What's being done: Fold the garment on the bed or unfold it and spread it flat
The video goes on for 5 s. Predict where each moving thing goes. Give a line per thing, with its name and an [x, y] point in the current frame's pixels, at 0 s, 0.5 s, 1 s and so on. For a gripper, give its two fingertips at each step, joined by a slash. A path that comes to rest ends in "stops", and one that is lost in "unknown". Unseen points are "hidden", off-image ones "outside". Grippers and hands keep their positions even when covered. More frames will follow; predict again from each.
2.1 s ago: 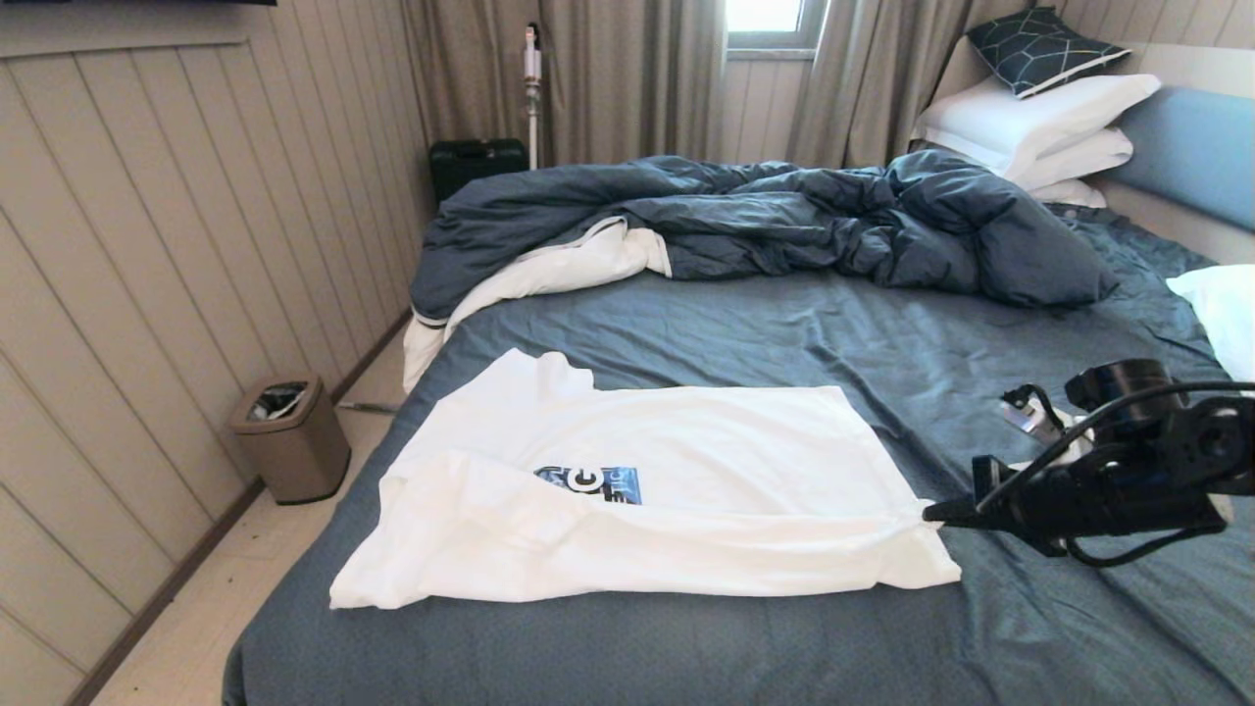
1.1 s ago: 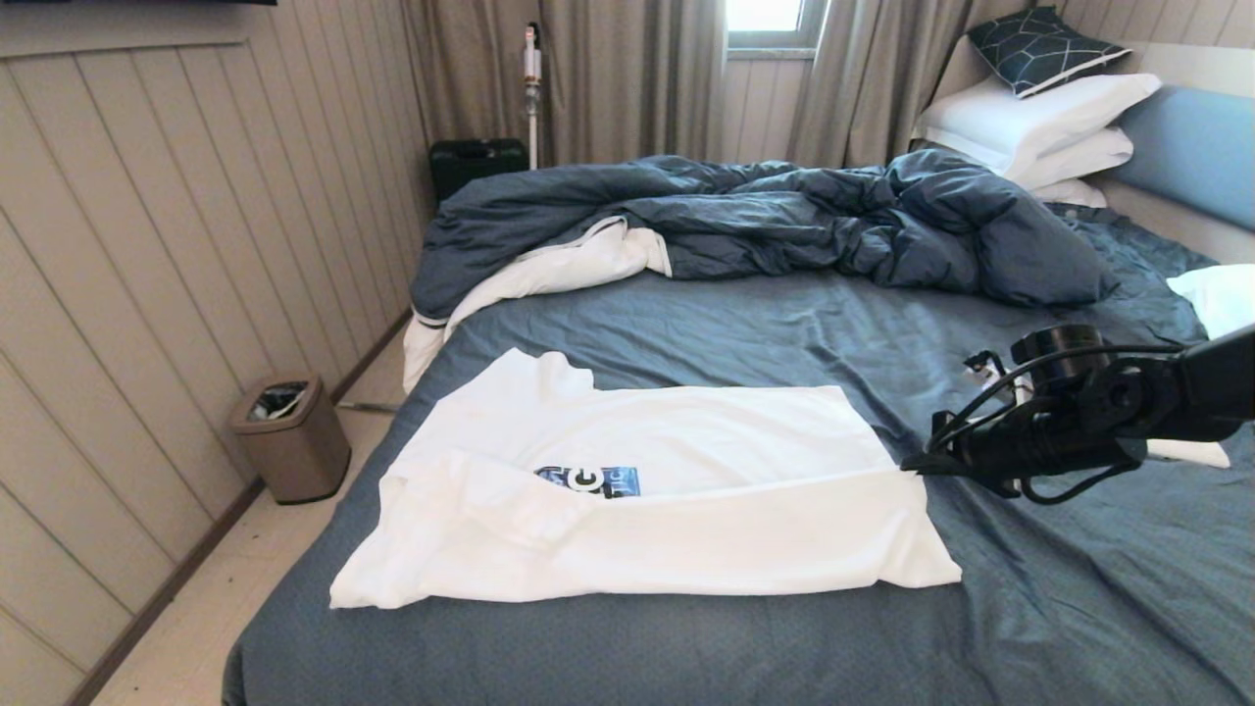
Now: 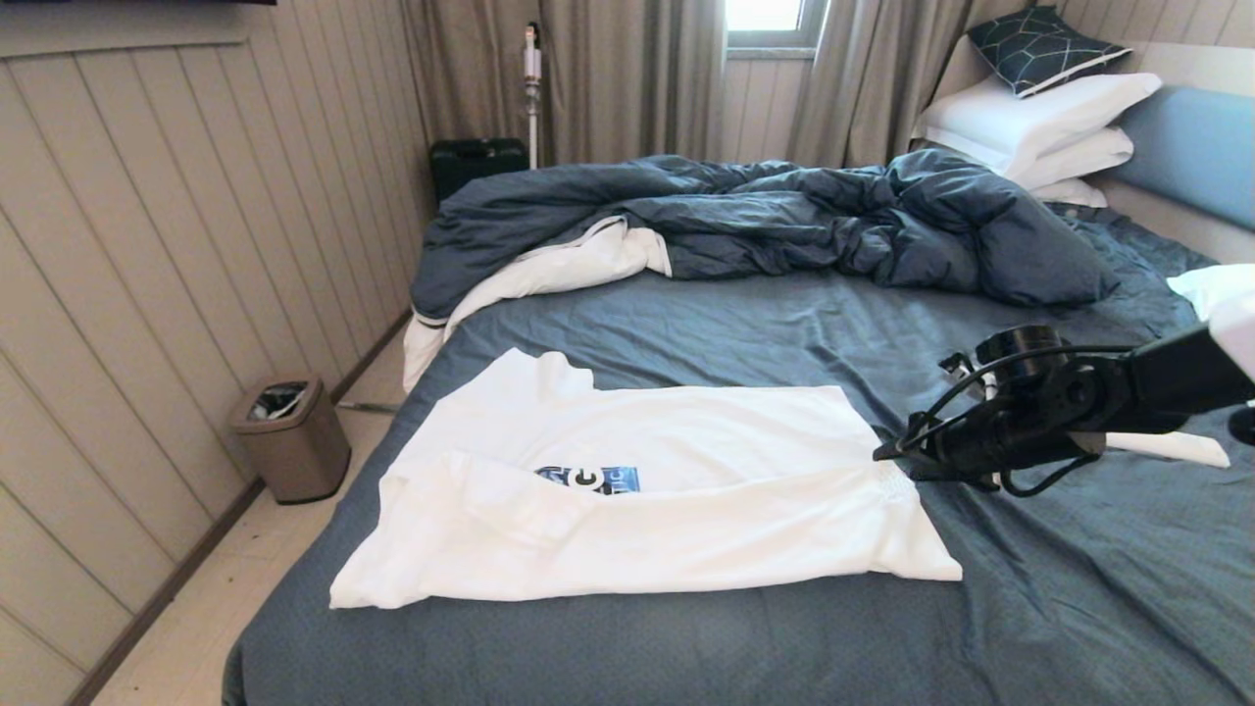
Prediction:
robot's left gripper: outside outside outside outside outside outside [198, 473]/[200, 473] [344, 455]/[371, 445] [301, 489]/[344, 461] [326, 533]/[374, 512] [351, 538]/[400, 517]
robot's right gripper: [871, 458]/[908, 475] [892, 436]/[950, 463] [868, 424]/[937, 452] [834, 436]/[875, 447] [858, 441]/[860, 442] [880, 433]/[883, 434] [984, 445]/[987, 446] [970, 488]/[1006, 502] [942, 483]/[1003, 510] [950, 470]/[1023, 506] [953, 455]/[1029, 493]

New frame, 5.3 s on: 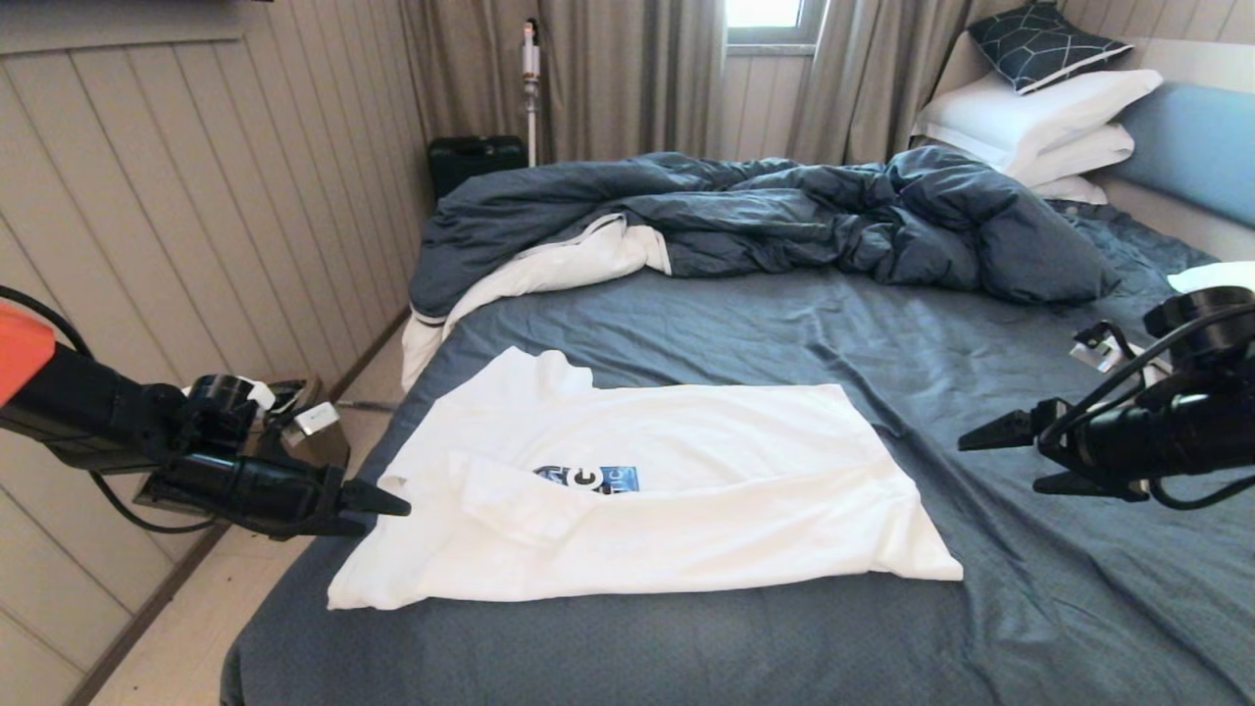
robot's left gripper: [360, 534]/[409, 513] [381, 538]/[430, 518] [397, 537]/[447, 520] [411, 533]/[432, 526] [416, 532]/[418, 532] [413, 533]/[415, 532] [411, 532]/[414, 532] [412, 531]/[414, 531] [411, 533]/[413, 532] [407, 539]/[409, 539] [396, 563]/[398, 562]
robot's right gripper: [953, 448]/[1030, 487] [949, 450]/[1026, 488] [947, 453]/[1024, 491] [946, 457]/[1023, 496] [921, 478]/[995, 515] [871, 493]/[940, 523] [870, 501]/[939, 532] [862, 512]/[931, 541] [881, 525]/[914, 540] [906, 549]/[909, 550] [917, 561]/[920, 562]

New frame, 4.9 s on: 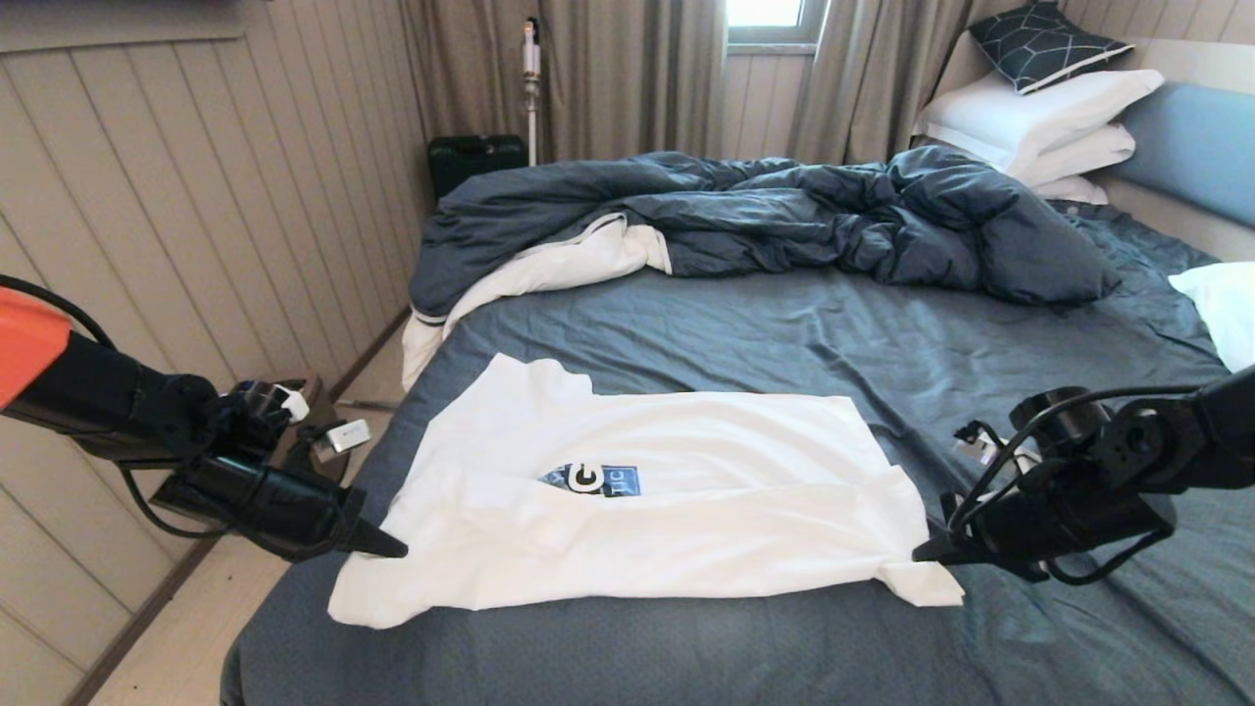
white T-shirt with blue print: [625, 500] [627, 513] [627, 528] [626, 536] [625, 544] stops
robot's left gripper: [399, 559]/[401, 558] [386, 568]/[388, 568] [376, 587]/[378, 587] [366, 608]/[368, 608] [368, 617]/[371, 617] [359, 616]/[383, 613] [331, 587]/[374, 580] [316, 531]/[363, 518] [315, 458]/[365, 438] [339, 411]/[376, 388] [359, 371]/[360, 371]
robot's right gripper: [915, 562]/[918, 563] [938, 563]/[941, 564] [945, 580]/[948, 581] [954, 600]/[957, 601] [953, 609]/[956, 610] [934, 602]/[977, 616] [933, 581]/[997, 601] [957, 532]/[1030, 559] [953, 460]/[1026, 494] [913, 415]/[975, 449] [916, 411]/[927, 416]

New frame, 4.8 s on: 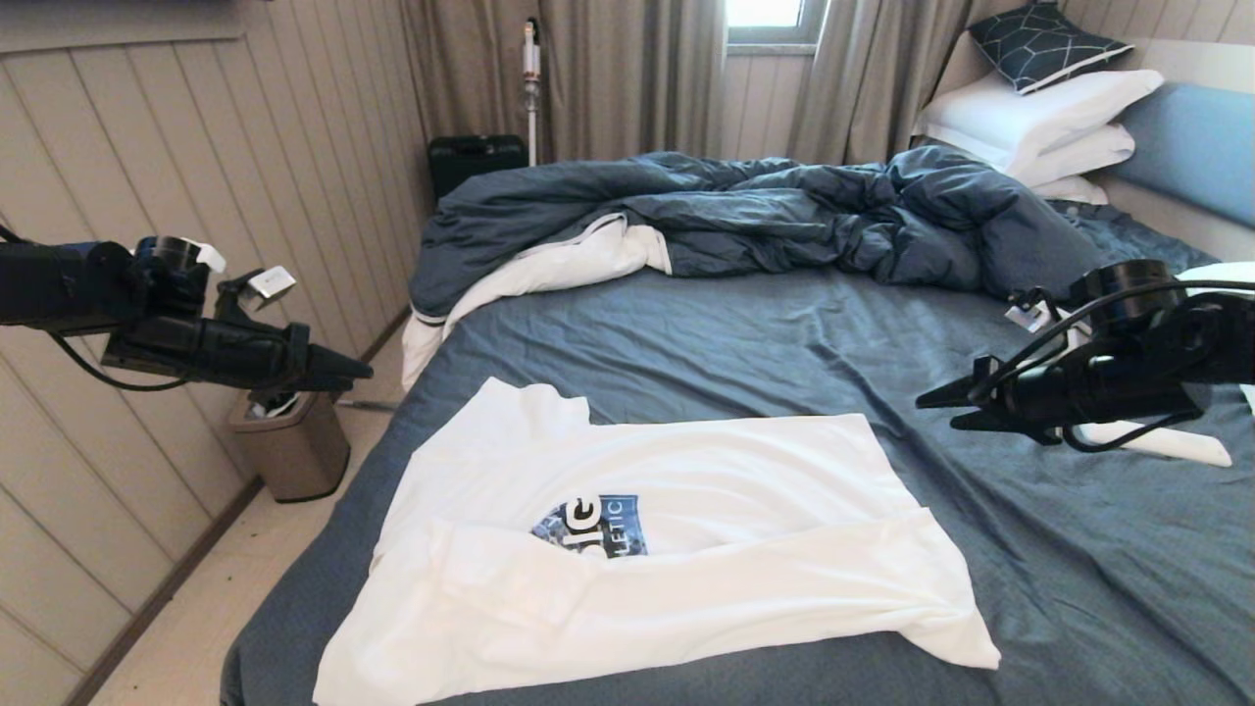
robot's left gripper: [349, 392]/[370, 379] [372, 374]/[373, 374] [393, 406]/[410, 398] [423, 421]/[456, 410] [432, 435]/[471, 424] [445, 436]/[485, 427] [449, 432]/[488, 425] [462, 432]/[475, 430] stops
robot's right gripper: [912, 408]/[947, 426] [913, 408]/[914, 409] [895, 413]/[916, 421] [880, 418]/[926, 437] [878, 422]/[933, 445] [878, 426]/[937, 452] [877, 427]/[937, 453] [877, 426]/[937, 453] [876, 422]/[936, 448] [862, 405]/[917, 431] [845, 400]/[891, 429]

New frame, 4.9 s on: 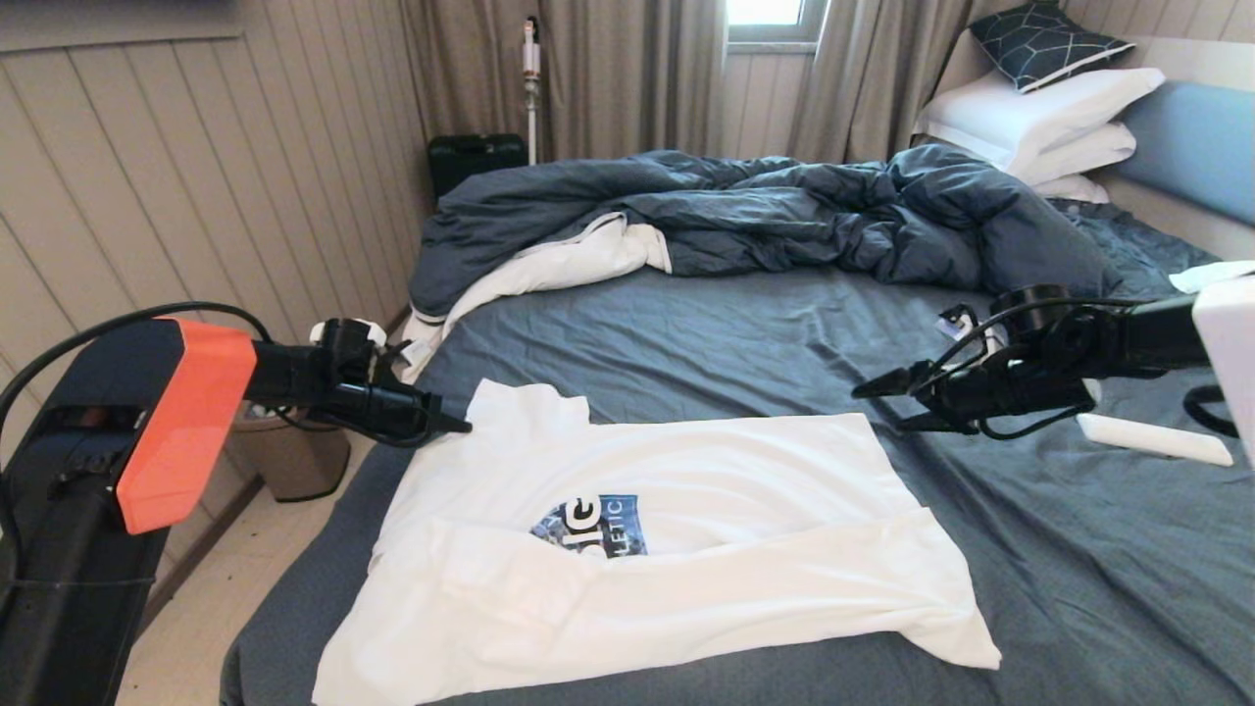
robot's left gripper: [468, 430]/[469, 430] [468, 429]/[469, 429] [468, 428]/[469, 427] [468, 427]/[469, 427] [469, 426]/[470, 426] [469, 426]/[470, 426] [448, 414]/[449, 414] [423, 416]/[424, 416] [419, 445]/[419, 445] [413, 459]/[414, 459] [398, 472]/[399, 472]
robot's right gripper: [849, 398]/[896, 427] [839, 405]/[883, 432] [832, 408]/[876, 435] [818, 408]/[862, 434] [830, 420]/[851, 432] [840, 428]/[841, 429] [847, 423]/[848, 424] [865, 425]/[866, 426] [883, 455]/[885, 456] [914, 472]/[915, 473] [926, 489]/[927, 490]

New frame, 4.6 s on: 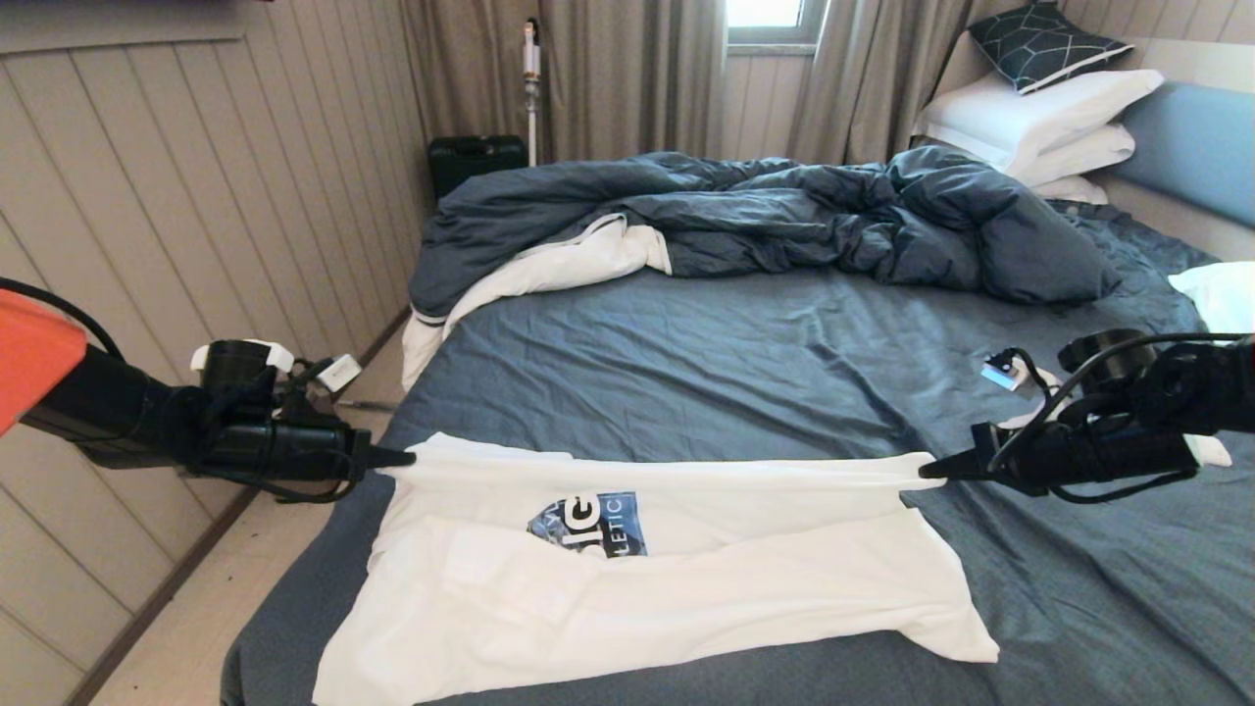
robot's left gripper: [411, 461]/[411, 461] [396, 476]/[397, 476] [394, 494]/[395, 494] [394, 508]/[395, 508] [383, 512]/[405, 515] [368, 533]/[403, 545] [371, 541]/[395, 549] [374, 556]/[375, 556] [335, 541]/[336, 542] [318, 489]/[319, 488] [355, 482]/[357, 482]
robot's right gripper: [919, 476]/[920, 476] [926, 492]/[927, 492] [928, 514]/[930, 514] [930, 520]/[932, 521] [914, 521]/[944, 530] [922, 512]/[964, 525] [923, 509]/[970, 523] [922, 508]/[971, 523] [935, 503]/[985, 523] [913, 463]/[965, 494] [870, 446]/[937, 480]

